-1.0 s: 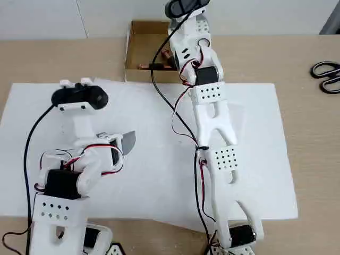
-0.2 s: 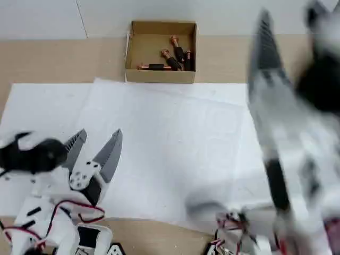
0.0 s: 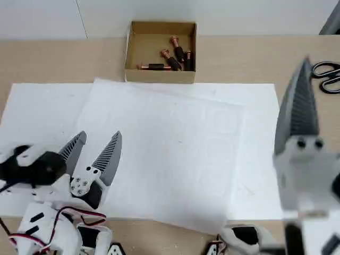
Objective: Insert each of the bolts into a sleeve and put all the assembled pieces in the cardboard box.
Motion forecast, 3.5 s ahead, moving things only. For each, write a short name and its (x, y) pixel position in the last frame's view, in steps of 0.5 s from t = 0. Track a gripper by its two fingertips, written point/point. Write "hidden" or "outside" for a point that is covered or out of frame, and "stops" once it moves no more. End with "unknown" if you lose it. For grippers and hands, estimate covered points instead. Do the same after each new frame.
left gripper: (83, 131)/(119, 131) (100, 124)/(131, 123) (109, 133)/(137, 133) (110, 143)/(137, 142) (111, 147)/(138, 146) stops
right gripper: (308, 56)/(339, 58) (245, 129)/(283, 128) (222, 152)/(252, 154) (220, 156)/(248, 156) stops

